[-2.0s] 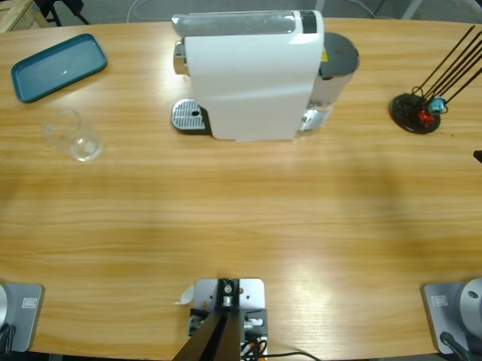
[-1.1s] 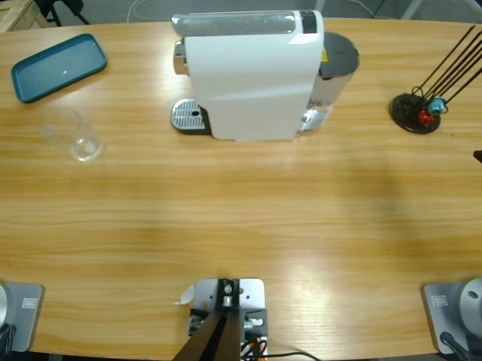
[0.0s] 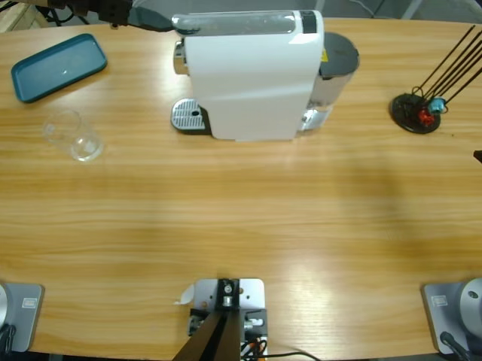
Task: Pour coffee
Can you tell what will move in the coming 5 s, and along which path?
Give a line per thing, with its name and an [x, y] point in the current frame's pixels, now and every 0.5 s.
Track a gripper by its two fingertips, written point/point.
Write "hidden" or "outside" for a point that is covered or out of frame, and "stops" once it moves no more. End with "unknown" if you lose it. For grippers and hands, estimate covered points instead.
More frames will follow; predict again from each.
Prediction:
silver coffee machine lever: [233, 23] [236, 23] [286, 8] stops
blue coffee capsule: [437, 105] [437, 105] [437, 105] [437, 105] [437, 105] [437, 105] [438, 103] [439, 103] [446, 96] [471, 73] hidden
robot's left gripper: [165, 6]/[165, 6] [165, 10]/[165, 10] outside outside/[170, 1] [51, 53]/[91, 110] [50, 43]/[91, 97] [52, 41]/[93, 94] [57, 58]/[96, 109] [67, 78]/[102, 129] [72, 76]/[106, 128] [77, 86]/[110, 138]
robot's right gripper: outside outside outside outside [430, 111]/[460, 114] [432, 110]/[450, 112] [440, 109]/[448, 110] [443, 110]/[443, 110] [448, 104]/[448, 104] [479, 83]/[479, 83] outside

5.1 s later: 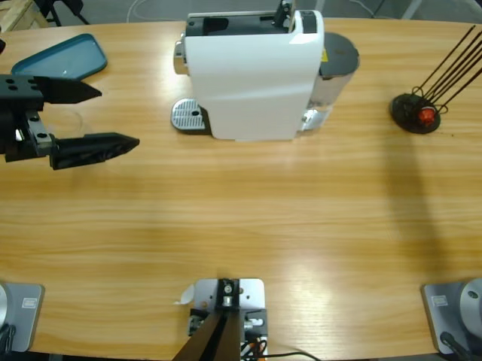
silver coffee machine lever: [286, 8] [286, 8] [286, 8] [286, 8] [286, 8] [286, 8] [286, 8] hidden [286, 8] [284, 8] [265, 10]
blue coffee capsule: hidden hidden [281, 34] [175, 5] [200, 9] [203, 14] [206, 17] hidden hidden hidden hidden
robot's left gripper: [78, 93]/[111, 145] [47, 91]/[80, 145] [1, 100]/[35, 155] outside/[16, 148] outside/[20, 156] outside/[21, 155] outside/[20, 154] outside/[26, 158] outside/[25, 155] outside/[25, 157] outside/[27, 161]
robot's right gripper: outside [477, 77]/[477, 77] [265, 16]/[265, 16] [193, 11]/[193, 11] [214, 2]/[214, 2] [215, 4]/[215, 4] [215, 28]/outside [218, 10]/[218, 10] [322, 29]/[322, 29] outside outside

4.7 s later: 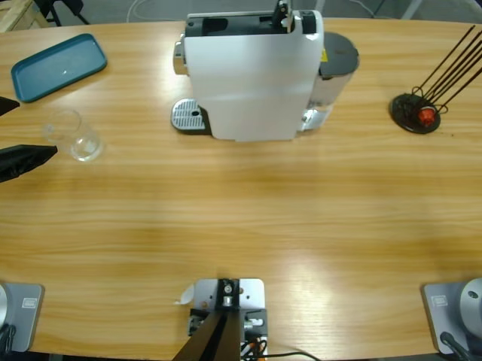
silver coffee machine lever: [283, 8] [252, 12] [233, 19] [233, 24] stops
clear glass cup: [73, 135] [73, 135] [73, 135] [73, 135] [73, 135] [73, 135] [73, 135] [84, 129] [110, 113] [136, 97] [163, 92]
robot's left gripper: outside/[26, 158] outside/[27, 162] outside/[27, 162] outside/[23, 150] outside outside/[51, 141] [20, 128]/[72, 130] [66, 130]/[73, 130] [81, 128]/[81, 128] [125, 89]/[125, 89] [164, 94]/[164, 94]
robot's right gripper: outside outside [185, 7]/[185, 7] [165, 15]/[230, 16] [335, 36]/outside [391, 183]/[435, 133] [385, 183]/[429, 136] [384, 179]/[428, 135] [383, 179]/[427, 135] [428, 193]/[471, 139] [434, 189]/[477, 133]

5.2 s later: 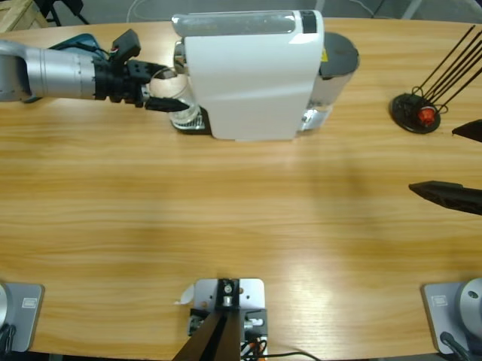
robot's left gripper: [171, 89]/[171, 89] [177, 89]/[177, 89] [173, 73]/[183, 109] [170, 78]/[179, 114] [121, 71]/[136, 107] [55, 101]/[78, 136] [50, 99]/[73, 134] [50, 98]/[73, 133] [49, 95]/[73, 130] stops
robot's right gripper: [434, 189]/[477, 133] [434, 189]/[477, 133] [434, 189]/[477, 133] [434, 189]/[477, 133] [454, 155]/outside outside outside outside outside outside [318, 3]/[318, 3]

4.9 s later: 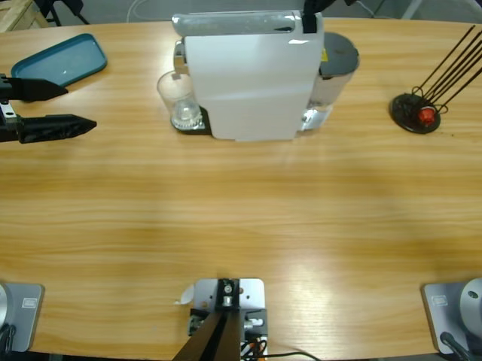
robot's left gripper: [48, 92]/[73, 127] [48, 91]/[73, 126] [48, 90]/[73, 125] [48, 90]/[73, 125] [52, 90]/[77, 125] [54, 91]/[78, 125] [57, 93]/[82, 126] [57, 93]/[82, 127] stops
robot's right gripper: [318, 0]/[318, 0] [295, 12]/outside outside outside outside outside outside [290, 11]/outside outside outside outside

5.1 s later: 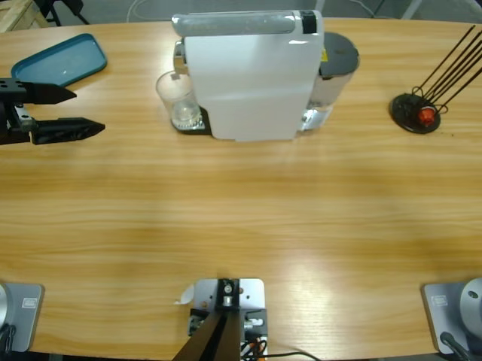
robot's left gripper: [58, 96]/[83, 129] [58, 96]/[83, 129] [56, 92]/[82, 124] [55, 91]/[82, 126] [56, 92]/[82, 127] [59, 86]/[85, 123] [60, 74]/[87, 111] [60, 74]/[87, 111] [61, 76]/[87, 113] [62, 77]/[88, 114] [61, 63]/[88, 106]
robot's right gripper: outside outside [387, 137]/[429, 94] [450, 174]/outside [450, 175]/outside [451, 171]/outside [448, 175]/outside [452, 167]/outside [444, 166]/outside [442, 165]/[480, 128] [434, 169]/[473, 133]

